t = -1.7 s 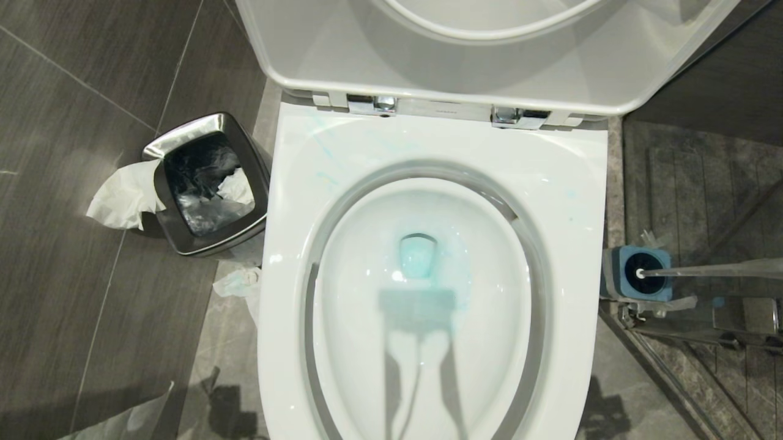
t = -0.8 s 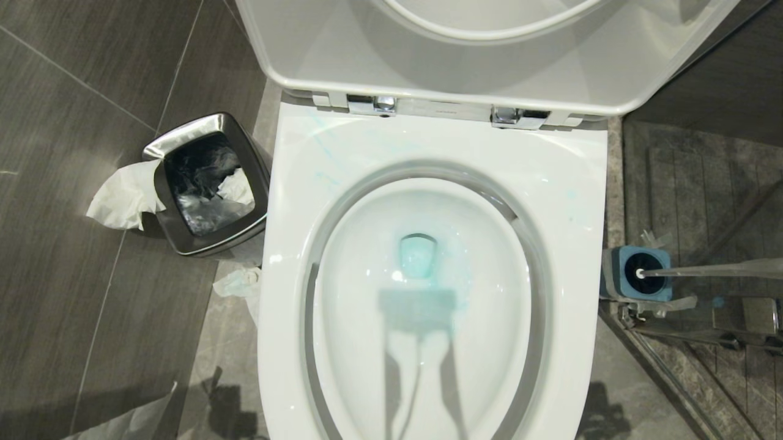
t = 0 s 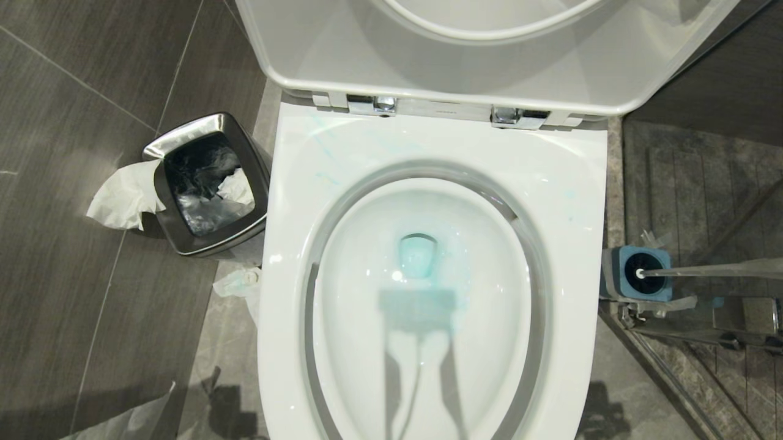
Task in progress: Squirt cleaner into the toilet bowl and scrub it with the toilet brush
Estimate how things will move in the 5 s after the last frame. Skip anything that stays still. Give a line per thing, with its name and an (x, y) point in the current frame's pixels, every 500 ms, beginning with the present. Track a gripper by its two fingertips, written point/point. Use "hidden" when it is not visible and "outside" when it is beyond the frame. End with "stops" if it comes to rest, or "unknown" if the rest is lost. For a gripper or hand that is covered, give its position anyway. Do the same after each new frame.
robot's right gripper: outside outside outside (778, 346)/(779, 345) (731, 344)/(732, 344) (724, 355)/(725, 355) (675, 332)/(676, 332) (665, 307)/(667, 307) (676, 308)/(677, 308) (675, 315)/(677, 315) (661, 315)/(705, 317)

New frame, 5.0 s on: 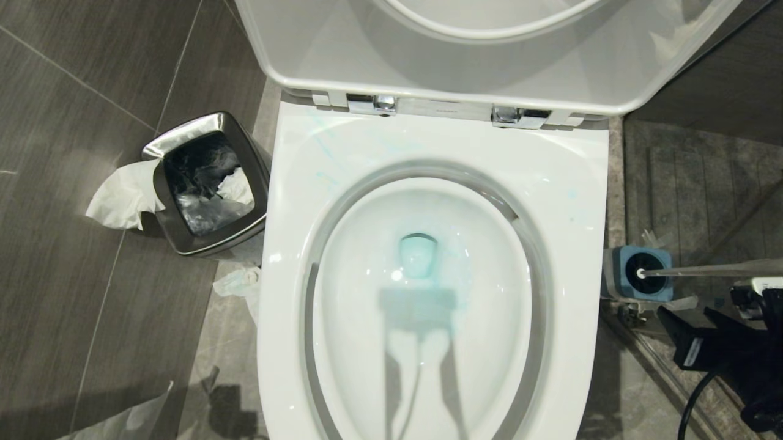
robot's right gripper: (661, 315)/(705, 317) (657, 291)/(719, 297) (664, 290)/(733, 297) (683, 289)/(756, 292) (682, 286)/(756, 286) (678, 289)/(751, 288) (678, 289)/(751, 288) (684, 291)/(759, 289) (687, 278)/(761, 276) (660, 275)/(723, 270) (659, 266)/(720, 260)

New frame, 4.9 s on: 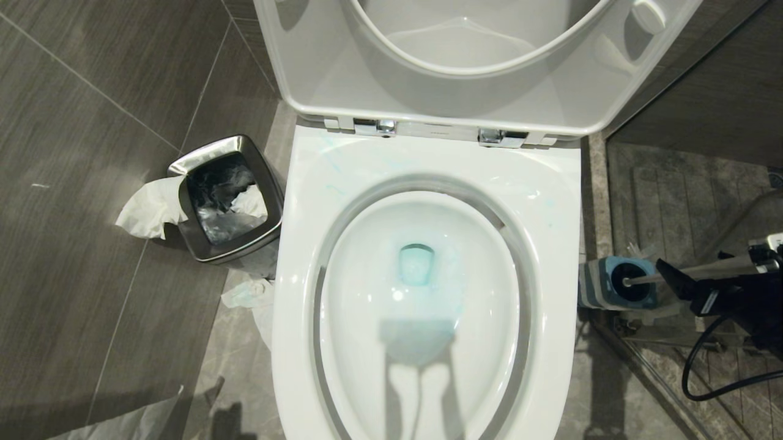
toilet brush with black bristles: (697, 271) (697, 270) (697, 268) (696, 272) (694, 278) (695, 282) (695, 279) (691, 264) (679, 228) (658, 189) (618, 156)
robot's right gripper: (659, 267)/(721, 261) (674, 264)/(704, 261) (687, 264)/(698, 263) (707, 254)/(719, 253) (731, 254)/(744, 253) outside outside outside outside (762, 77)/(771, 76) (653, 95)/(665, 94)

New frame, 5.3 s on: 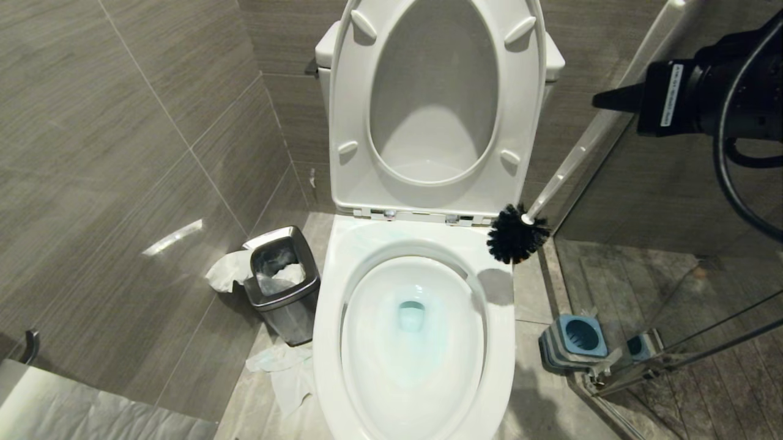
toilet brush with black bristles: (582, 144) (523, 158) (467, 203) (435, 233) (418, 251) (413, 258) (407, 266) (407, 244) (410, 239) (405, 261) (405, 275)
robot's right gripper: (596, 101)/(608, 100) (522, 120)/(533, 118) (460, 163)/(470, 162) (432, 191)/(441, 189) (417, 211)/(425, 210) (414, 234)/(422, 233) (412, 245)/(420, 244) (406, 209)/(416, 208) (414, 207)/(424, 206) (405, 223)/(414, 222) (405, 244)/(413, 243)

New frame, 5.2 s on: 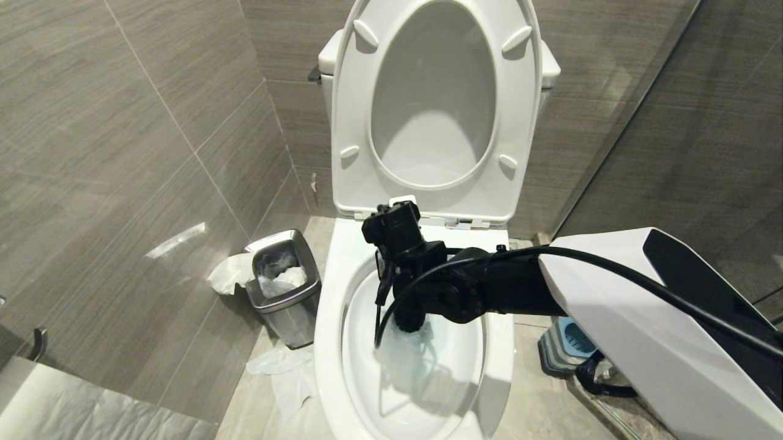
toilet brush with black bristles: (406, 280) (427, 262) (448, 244) (428, 241) (409, 238) (381, 246) (366, 262) (379, 285) (397, 308) (433, 311) (460, 295)
robot's right gripper: (406, 247)/(414, 246) (425, 210)/(434, 210) (442, 210)/(453, 209) (426, 207)/(436, 206) (405, 204)/(414, 202) (376, 217)/(386, 215) (359, 234)/(370, 231) (363, 271)/(375, 267) (393, 279)/(406, 275) (430, 281)/(442, 278) (462, 264)/(474, 262)

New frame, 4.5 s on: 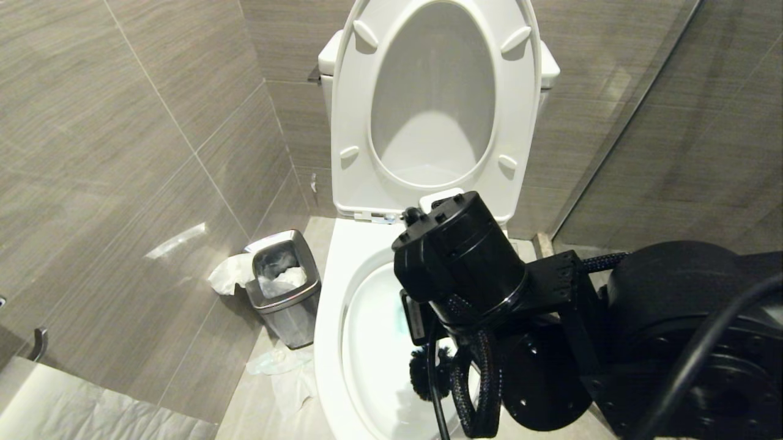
toilet brush with black bristles: (436, 310) (462, 294) (456, 264) (433, 254) (417, 244) (397, 252) (397, 282) (400, 314) (440, 312) (458, 287) (449, 262)
robot's right gripper: (433, 280)/(445, 277) (464, 263)/(475, 261) (458, 231)/(469, 230) (437, 221)/(447, 220) (421, 214)/(430, 213) (402, 219)/(411, 219) (373, 247)/(383, 245) (395, 287)/(406, 284) (443, 289)/(454, 286) (464, 258)/(474, 256) (448, 227)/(458, 226)

